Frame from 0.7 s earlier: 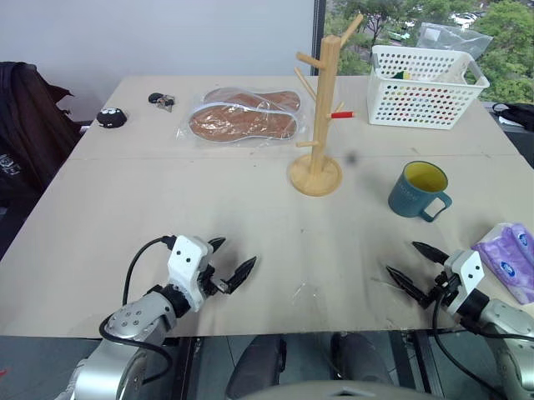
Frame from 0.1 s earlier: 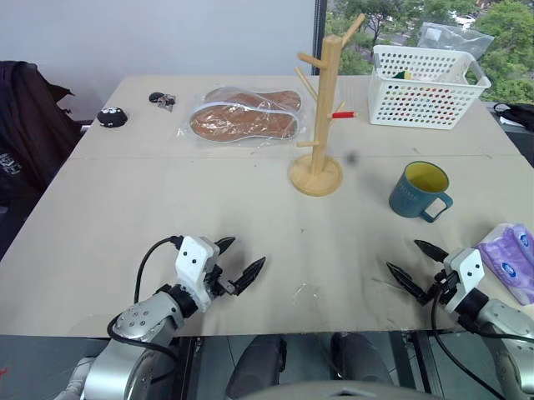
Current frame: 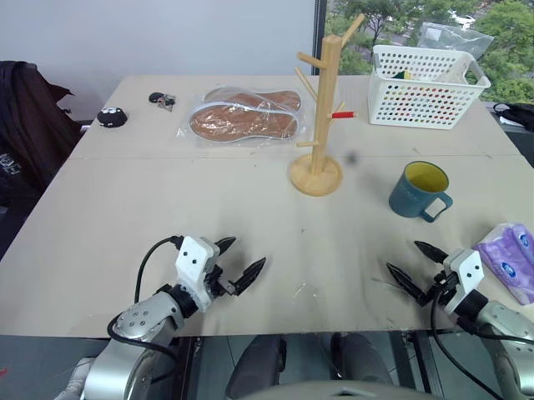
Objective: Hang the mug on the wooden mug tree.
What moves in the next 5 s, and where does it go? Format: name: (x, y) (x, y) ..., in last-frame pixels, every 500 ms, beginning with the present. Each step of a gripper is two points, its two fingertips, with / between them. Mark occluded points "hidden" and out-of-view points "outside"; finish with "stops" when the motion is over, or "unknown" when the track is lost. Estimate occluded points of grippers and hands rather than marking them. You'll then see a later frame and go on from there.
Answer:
teal mug with yellow interior: (417, 189) (417, 189) (417, 189) (417, 188) (416, 186) (413, 186) (395, 184) (365, 157) (350, 142) (338, 141) (331, 143)
left gripper: (236, 238)/(266, 258) (269, 218)/(288, 251) (299, 204)/(310, 249) (301, 198)/(316, 242) (304, 191)/(322, 234) (305, 186)/(325, 228) (291, 180)/(317, 218) (258, 151)/(299, 178) (257, 158)/(301, 184) (256, 163)/(299, 188) (247, 193)/(286, 216)
right gripper: (386, 262)/(414, 242) (410, 239)/(449, 231) (431, 217)/(477, 222) (430, 211)/(465, 214) (430, 205)/(453, 206) (428, 198)/(441, 197) (416, 179)/(422, 176) (380, 134)/(381, 128) (357, 115)/(359, 104) (352, 117)/(360, 86) (378, 149)/(398, 112)

